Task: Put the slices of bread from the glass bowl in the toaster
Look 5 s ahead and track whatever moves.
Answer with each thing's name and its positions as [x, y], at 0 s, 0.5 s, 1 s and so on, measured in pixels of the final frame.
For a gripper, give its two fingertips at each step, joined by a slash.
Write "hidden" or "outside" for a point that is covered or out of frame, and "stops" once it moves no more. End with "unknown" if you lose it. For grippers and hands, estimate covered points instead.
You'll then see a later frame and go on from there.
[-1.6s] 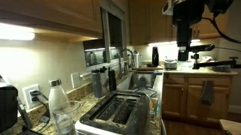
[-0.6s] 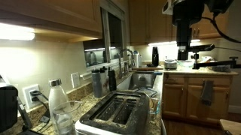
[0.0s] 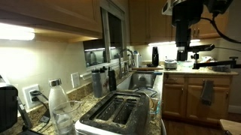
gripper: [183, 60]/[180, 61] [178, 63]/[174, 64] [177, 62]/[170, 64] [178, 62]/[167, 64] [177, 67]/[164, 68] [166, 76]/[150, 78] [164, 81]/[146, 82] [168, 80]/[150, 80] [172, 86]/[153, 86] [172, 90]/[153, 88] [170, 94]/[152, 92]

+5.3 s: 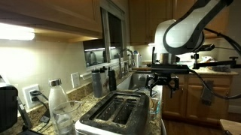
slice of bread: [150, 105] [150, 105] [150, 105] [150, 105] [150, 105] [150, 105] [151, 105] [151, 105] [150, 103] [147, 97] [146, 87]
gripper: [169, 97]/[152, 95] [170, 99]/[153, 97] [168, 100]/[151, 99] [166, 100]/[150, 99] [164, 101]/[149, 100] [161, 102]/[148, 101] [157, 103]/[152, 103] [154, 102]/[152, 102] [151, 98]/[149, 98] [148, 91]/[146, 91] [147, 81]/[145, 81]

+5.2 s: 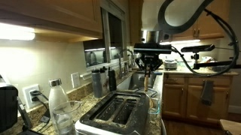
slice of bread: [146, 83] [148, 75] [147, 71] [145, 74] [142, 77] [138, 80] [134, 84] [130, 90] [129, 94] [128, 100] [126, 115]
gripper: [148, 76]/[146, 76] [151, 66]/[148, 66] [150, 63]/[146, 62] [148, 65]/[144, 65] [145, 68]/[142, 67] [143, 71]/[139, 71] [137, 75]/[134, 74] [134, 81]/[131, 80] [134, 85]/[130, 84] [135, 85]/[129, 84] [141, 85]/[124, 81]

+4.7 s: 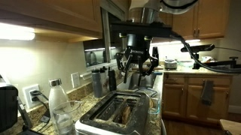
gripper: [138, 85]/[126, 83] [145, 84]/[123, 80] [151, 83]/[128, 80] [154, 76]/[133, 74] [160, 71]/[139, 71] [167, 64]/[150, 66] [168, 58]/[154, 61] [166, 63]/[156, 67] [166, 67]/[157, 73] [163, 73]/[156, 79] [158, 77]/[152, 83]

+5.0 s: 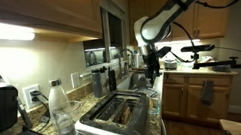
gripper: [158, 77]/[152, 83] [153, 82]/[148, 88] [151, 85]/[145, 92] [150, 88]/[144, 94] [150, 90]/[145, 97] [150, 94]/[147, 97] [149, 94]/[147, 97] [150, 92]/[144, 98] [148, 93]/[143, 99] [146, 95]/[144, 97] [145, 95]/[144, 96]

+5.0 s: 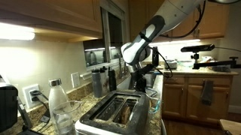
slice of bread: [145, 102] [141, 97] [137, 88] [133, 79] [129, 76] [125, 77] [120, 81] [117, 88] [116, 91] [114, 95] [112, 106]
gripper: [145, 95]/[144, 96] [142, 91]/[141, 92] [137, 81]/[136, 82] [135, 72]/[133, 72] [132, 66]/[129, 66] [128, 67]/[125, 68] [124, 71]/[121, 72] [122, 77]/[118, 77] [122, 79]/[117, 79] [120, 84]/[116, 84] [120, 87]/[115, 86]

